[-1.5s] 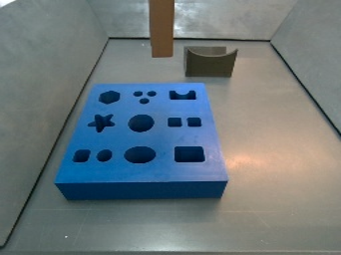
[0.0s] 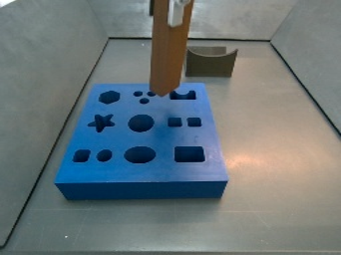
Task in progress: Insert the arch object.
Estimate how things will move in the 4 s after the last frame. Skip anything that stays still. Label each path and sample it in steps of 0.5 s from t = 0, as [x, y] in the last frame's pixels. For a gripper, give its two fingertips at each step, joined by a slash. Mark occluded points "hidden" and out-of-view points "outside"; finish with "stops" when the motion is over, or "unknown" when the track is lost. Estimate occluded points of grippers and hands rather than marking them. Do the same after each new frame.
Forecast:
brown arch peg: [170, 40] [183, 45] [183, 61] [188, 56] [193, 54] [189, 53] [186, 55] [181, 59] [185, 74]
gripper: [174, 23]/[154, 14] [181, 28]/[168, 19] [174, 49]/[170, 37] [177, 41]/[179, 31] [182, 40]/[183, 31] [175, 40]/[177, 30] [171, 42]/[174, 32] [167, 47]/[169, 37] [173, 63]/[175, 52]

